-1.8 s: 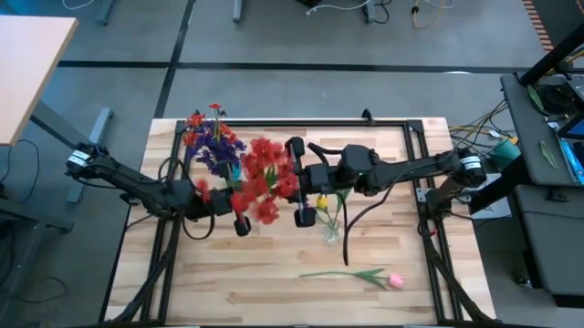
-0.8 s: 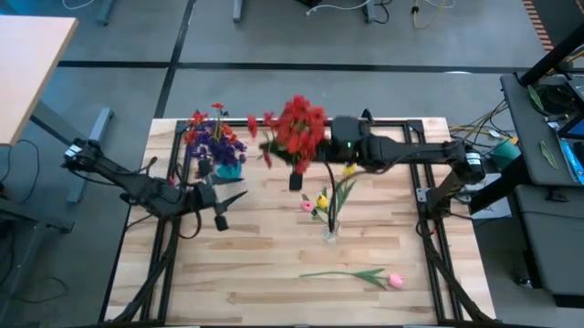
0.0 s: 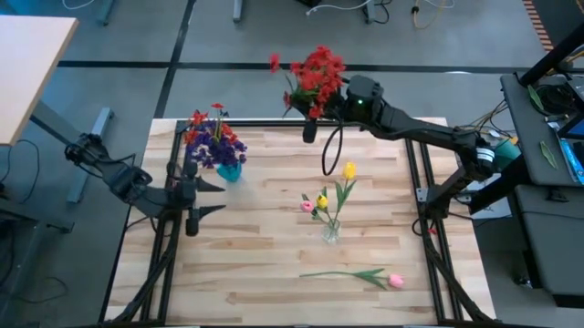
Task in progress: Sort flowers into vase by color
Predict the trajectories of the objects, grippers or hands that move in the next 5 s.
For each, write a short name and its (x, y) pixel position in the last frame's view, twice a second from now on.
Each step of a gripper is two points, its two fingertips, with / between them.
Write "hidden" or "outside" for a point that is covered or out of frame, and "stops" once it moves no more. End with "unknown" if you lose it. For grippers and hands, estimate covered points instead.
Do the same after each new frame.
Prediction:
red flower bunch: (311, 85) (309, 103) (271, 131) (255, 137) (246, 141) (249, 143) (252, 145) (251, 144) (245, 147) (242, 149) (240, 152)
robot's left gripper: (225, 191)/(226, 205) (217, 197)/(219, 209) (215, 205)/(217, 216) (214, 212)/(214, 222) (206, 179)/(205, 191) (211, 176)/(214, 188) (213, 199)/(214, 210) (217, 200)/(220, 212) (218, 188)/(226, 205) (213, 176)/(227, 192) (214, 174)/(229, 188)
robot's right gripper: (285, 97)/(285, 97) (269, 117)/(269, 117) (241, 147)/(241, 147) (230, 160)/(230, 160) (231, 167)/(231, 167) (236, 163)/(236, 163) (234, 160)/(234, 160) (232, 150)/(232, 150) (228, 162)/(228, 162) stops

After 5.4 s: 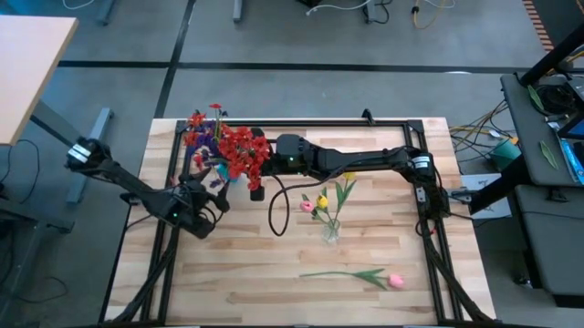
red flower bunch: (240, 154) (240, 151) (240, 148) (238, 148) (236, 147) (237, 143) stops
robot's left gripper: (213, 168)/(230, 179) (215, 168)/(233, 178) (218, 165)/(237, 173) (221, 166)/(238, 174) (220, 167)/(237, 176) (220, 167)/(237, 177) stops
robot's right gripper: (227, 164)/(227, 164) (228, 160)/(228, 160) (229, 160)/(229, 160) (228, 160)/(228, 160) (224, 154)/(224, 154) (225, 150)/(225, 150) (225, 150)/(225, 150) (226, 152)/(226, 152) (226, 153)/(226, 153) (226, 155)/(227, 152) (228, 156)/(230, 148)

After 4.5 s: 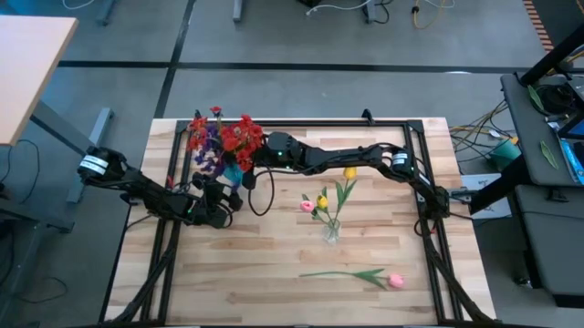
red flower bunch: (239, 141) (239, 142) (239, 142) (239, 143) (238, 144) (236, 145) (233, 150) stops
robot's right gripper: (226, 155)/(227, 152) (228, 156)/(230, 148) (230, 151)/(230, 151) (231, 154)/(231, 153) (232, 155)/(232, 154) (234, 161)/(235, 152) (233, 164)/(233, 161) (234, 164)/(234, 164) (234, 166)/(235, 160) (239, 168)/(241, 154) (246, 165)/(249, 150)

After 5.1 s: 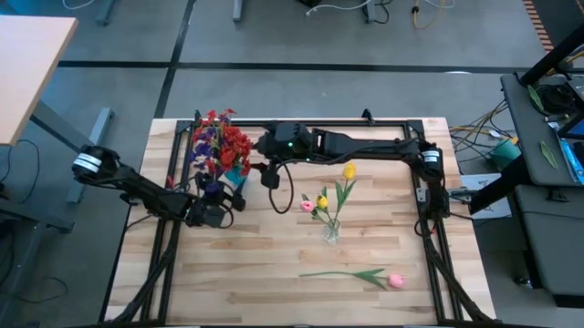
robot's left gripper: (228, 168)/(245, 179) (228, 170)/(244, 183) (222, 207)/(232, 223) (204, 234)/(211, 254) (214, 244)/(217, 273) (227, 248)/(232, 277) (249, 261)/(251, 285) (268, 279)/(266, 300) (293, 275)/(293, 295) (303, 267)/(303, 284) (304, 277)/(304, 277)
robot's right gripper: (248, 164)/(250, 149) (255, 156)/(258, 139) (278, 138)/(281, 121) (339, 153)/(345, 141) (378, 219)/(380, 205) (372, 271)/(374, 257) (357, 283)/(359, 270) (352, 280)/(353, 274) (338, 279)/(338, 279) (331, 276)/(331, 276) (330, 278)/(331, 278)

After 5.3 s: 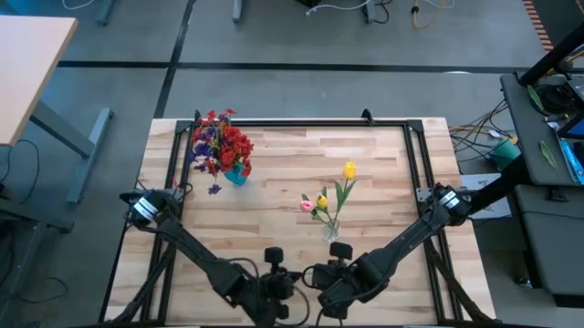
pink tulip: hidden (320, 297) (293, 311) (304, 310) (318, 306) (324, 271) (335, 236) (347, 202) (340, 205) (334, 209) (318, 206)
robot's left gripper: (301, 275)/(301, 275) (278, 293)/(278, 293) (246, 283)/(246, 283) (272, 291)/(272, 291) (276, 284)/(276, 284) (281, 265)/(282, 275) (291, 286)/(287, 302) (307, 258)/(304, 273) (311, 237)/(311, 258) (311, 231)/(311, 253) (314, 223)/(316, 243)
robot's right gripper: (325, 284)/(326, 276) (341, 281)/(342, 262) (336, 284)/(338, 265) (297, 301)/(297, 279) (291, 301)/(289, 284) (297, 272)/(297, 271) (346, 216)/(347, 216) (344, 204)/(344, 204) (338, 206)/(338, 206) (335, 208)/(336, 205) (333, 211)/(340, 199)

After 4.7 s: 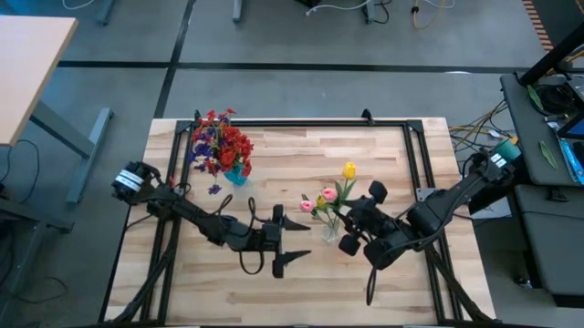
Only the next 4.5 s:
pink tulip: (330, 207) (309, 205) (306, 208) (306, 216) (306, 222) (306, 222) (306, 221) (309, 219) (324, 213) (326, 210)
tall yellow tulip: (343, 194) (346, 196) (343, 196) (337, 195) (333, 194) stops
robot's left gripper: (311, 229)/(312, 250) (315, 218)/(319, 238) (321, 207)/(327, 224) (327, 218)/(329, 223) (329, 224)/(329, 224) (329, 223)/(329, 223) (329, 222)/(329, 223) (329, 223)/(329, 224) (326, 223)/(330, 237) (322, 221)/(327, 238)
robot's right gripper: (334, 209)/(338, 202) (333, 211)/(340, 198) (332, 213)/(340, 200) (333, 216)/(340, 203) (321, 224)/(326, 209) (309, 237)/(313, 222) (309, 225)/(313, 216) (310, 221)/(310, 221) (326, 209)/(326, 209) (329, 208)/(329, 208)

